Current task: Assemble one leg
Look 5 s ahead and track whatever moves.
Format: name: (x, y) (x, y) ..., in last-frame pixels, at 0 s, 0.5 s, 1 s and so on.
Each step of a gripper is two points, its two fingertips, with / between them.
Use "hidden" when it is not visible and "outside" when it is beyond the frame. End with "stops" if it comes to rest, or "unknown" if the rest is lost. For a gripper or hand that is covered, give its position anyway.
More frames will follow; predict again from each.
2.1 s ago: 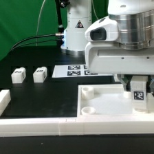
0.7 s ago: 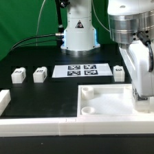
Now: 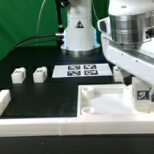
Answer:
gripper: (130, 85)/(150, 98) (128, 88)/outside (126, 92)/outside (129, 93)/outside (135, 92)/(149, 91) (134, 91)/(148, 92) (136, 89)/(147, 94) (139, 89)/(146, 95) (136, 86)/(150, 98) (128, 89)/outside (126, 93)/outside

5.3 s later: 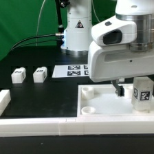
white table leg with tags: (142, 95) (138, 94) (139, 94) (140, 95) stops
gripper: (124, 95)/outside (130, 95)/(148, 91) (132, 94)/(146, 92) (133, 93)/(148, 94) (135, 91)/(146, 96) (137, 90)/(144, 97) (133, 88)/(150, 100) (128, 90)/outside (126, 94)/outside (126, 97)/outside (133, 96)/(147, 93)

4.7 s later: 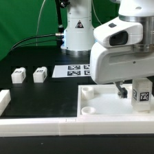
gripper: (128, 97)/(152, 92) (133, 95)/(147, 93) (133, 94)/(148, 94) (134, 93)/(147, 97) (138, 92)/(147, 98) (136, 88)/(151, 101) (134, 89)/outside (131, 91)/outside (130, 94)/outside (137, 93)/(152, 93) (137, 93)/(151, 93)

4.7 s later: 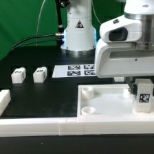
white table leg with tags: (143, 96) (143, 96) (143, 96) (143, 96) (143, 96) (140, 96) stops
gripper: (137, 93)/(151, 93) (137, 92)/(152, 94) (138, 91)/(150, 96) (142, 90)/(148, 97) (145, 90)/(145, 97) (144, 86)/(148, 101) (138, 87)/outside (132, 90)/outside (128, 93)/outside (127, 95)/outside (136, 95)/(150, 94)

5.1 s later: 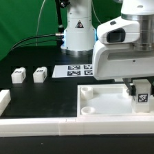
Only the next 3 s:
gripper: (135, 95)/(150, 94) (135, 94)/(150, 94) (135, 92)/(148, 96) (137, 91)/(143, 97) (139, 90)/(139, 97) (139, 88)/(139, 100) (136, 87)/(142, 102)

